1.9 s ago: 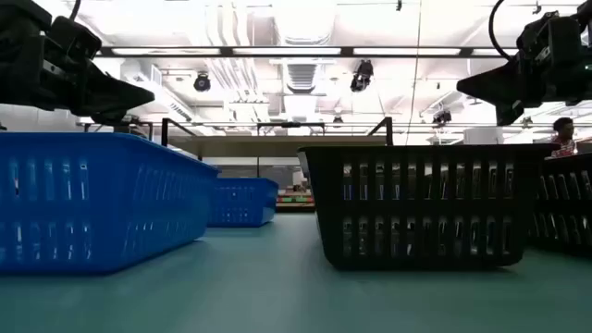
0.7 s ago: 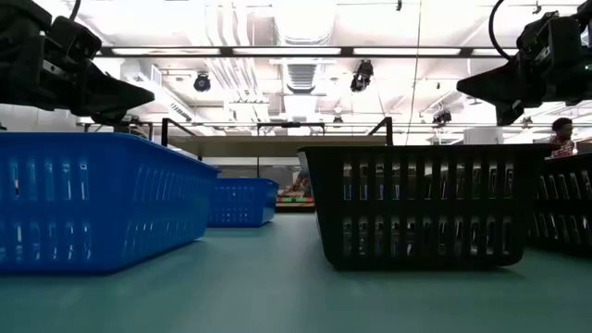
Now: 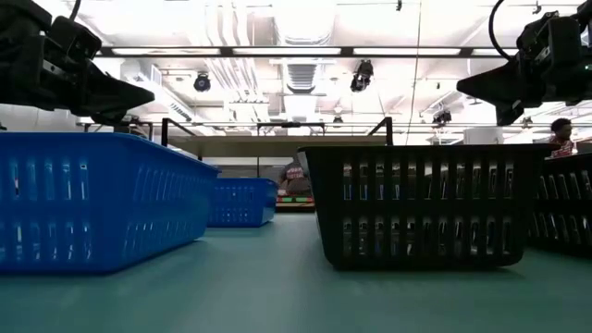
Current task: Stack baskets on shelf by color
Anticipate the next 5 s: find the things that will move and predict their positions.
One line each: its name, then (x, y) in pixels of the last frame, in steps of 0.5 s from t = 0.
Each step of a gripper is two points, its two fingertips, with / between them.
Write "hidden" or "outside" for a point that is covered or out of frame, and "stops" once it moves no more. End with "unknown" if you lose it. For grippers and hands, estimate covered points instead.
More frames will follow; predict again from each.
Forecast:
robot's left gripper: (149, 105)/(149, 105) (149, 105)/(149, 105) (151, 42)/(151, 41) (140, 2)/(140, 2) outside (148, 12)/(148, 12) (149, 13)/(149, 13) (148, 12)/(148, 12) (149, 13)/(149, 12) (152, 18)/(152, 18) (153, 19)/(153, 19)
robot's right gripper: (456, 106)/(456, 106) (457, 106)/(456, 106) (455, 105)/(455, 105) (452, 87)/(452, 88) (441, 45)/(441, 45) (417, 24)/(417, 24) (373, 12)/(372, 12) (338, 42)/(338, 42) (343, 63)/(343, 63) (321, 88)/(319, 91) (360, 135)/(350, 138)

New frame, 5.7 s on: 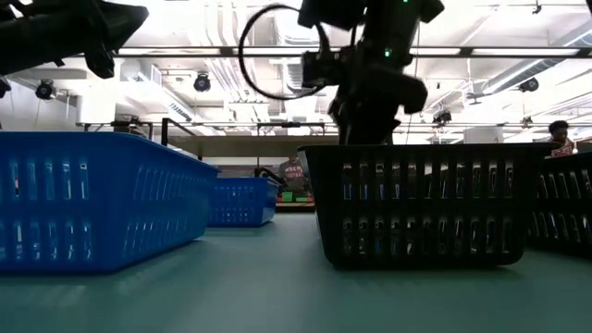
blue slotted plastic basket: (362, 202) (353, 163) (344, 124) (327, 82) (290, 53) (289, 109) (287, 115) (283, 119) (267, 119) (252, 119) (240, 119)
robot's right gripper: (338, 180)/(333, 178) (340, 201)/(339, 200) (352, 156)/(352, 156) (306, 29)/(306, 29) (276, 35)/(276, 35) (279, 103)/(279, 103) (277, 114)/(279, 113) (284, 74)/(287, 73) (339, 120)/(339, 120) (293, 115)/(293, 115) (275, 121)/(275, 121)

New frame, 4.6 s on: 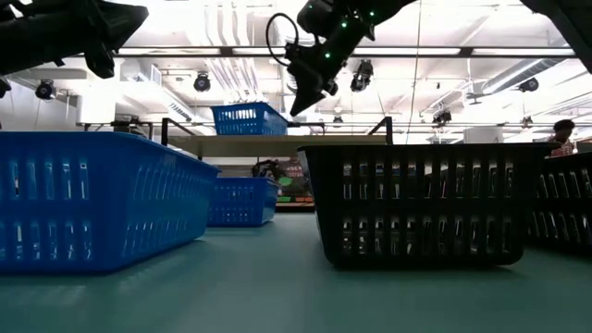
blue slotted plastic basket: (249, 119) (238, 119) (228, 119) (219, 119) stops
robot's left gripper: (153, 18)/(153, 18) (153, 18)/(153, 18) (153, 18)/(153, 18) (153, 18)/(153, 18) (153, 18)/(153, 18) (151, 9)/(151, 9) (163, 9)/(163, 9) (188, 5)/(188, 5) outside (231, 23)/(231, 22) (157, 111)/(157, 111)
robot's right gripper: (291, 116)/(291, 116) (269, 119)/(269, 119) (262, 120)/(262, 120) (253, 107)/(253, 107) (283, 79)/(283, 79) (327, 42)/(327, 42) (378, 23)/(378, 23) (388, 10)/(388, 10) (404, 38)/(404, 38) (412, 43)/(412, 43) (412, 42)/(412, 42)

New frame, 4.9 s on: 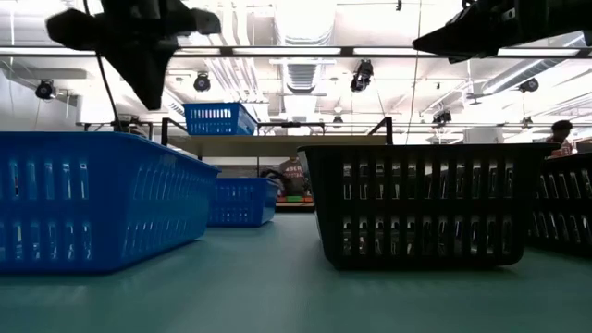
clear plastic basket: hidden hidden hidden hidden hidden hidden (132, 94) (227, 34) (317, 19) (320, 60) (312, 90)
robot's left gripper: (154, 108)/(154, 108) (169, 127)/(181, 128) (173, 151)/(192, 152) (176, 166)/(194, 167) (178, 170)/(183, 171) (177, 160)/(177, 160) (157, 76)/(157, 76) outside outside (316, 44)/(316, 44) (307, 74)/(307, 74)
robot's right gripper: (412, 42)/(412, 42) (412, 44)/(412, 44) (413, 48)/(413, 48) (413, 48)/(413, 48) (413, 48)/(413, 48) (414, 53)/(414, 53) (414, 59)/(414, 59) (414, 59)/(414, 59) (414, 59)/(414, 59) (415, 66)/(415, 66) (416, 69)/(416, 69)

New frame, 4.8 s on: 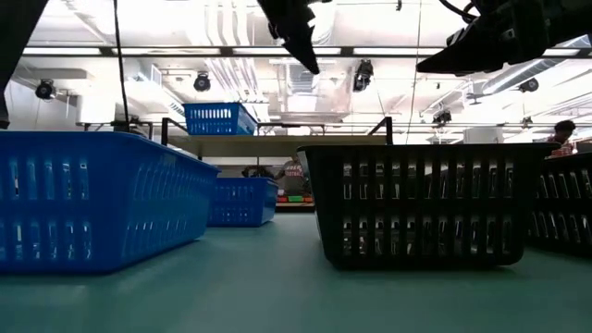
clear plastic basket: (314, 84) (308, 97) (302, 107) (297, 107) (287, 107) stops
robot's left gripper: (311, 70)/(311, 70) (301, 82)/(301, 82) (295, 91)/(295, 91) (289, 88)/(289, 88) (284, 90)/(284, 90) (281, 92)/(280, 93) (277, 54)/(277, 54) outside outside outside outside
robot's right gripper: (416, 67)/(416, 67) (416, 69)/(416, 69) (416, 69)/(416, 69) (416, 69)/(416, 69) (416, 69)/(416, 69) (417, 69)/(417, 69) (416, 69)/(416, 69) (416, 69)/(416, 69) (416, 69)/(416, 69) (391, 56)/(391, 56) (333, 49)/(333, 49)

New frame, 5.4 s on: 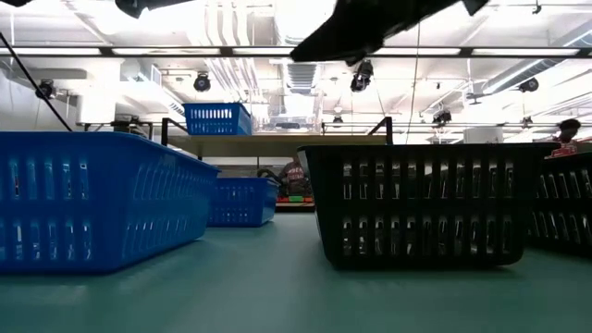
blue slotted plastic basket: (235, 202) (235, 202) (235, 202) (235, 202) (236, 202) (225, 164) (205, 97) (194, 34) (213, 36) (220, 53) (225, 68)
robot's right gripper: (284, 55)/(284, 55) (253, 82)/(253, 82) (228, 132)/(234, 132) (203, 174)/(211, 172) (213, 184)/(216, 183) (207, 164)/(207, 164) (191, 41)/(191, 41) outside (214, 11)/(214, 11) (224, 32)/(224, 32) (223, 49)/(223, 49)

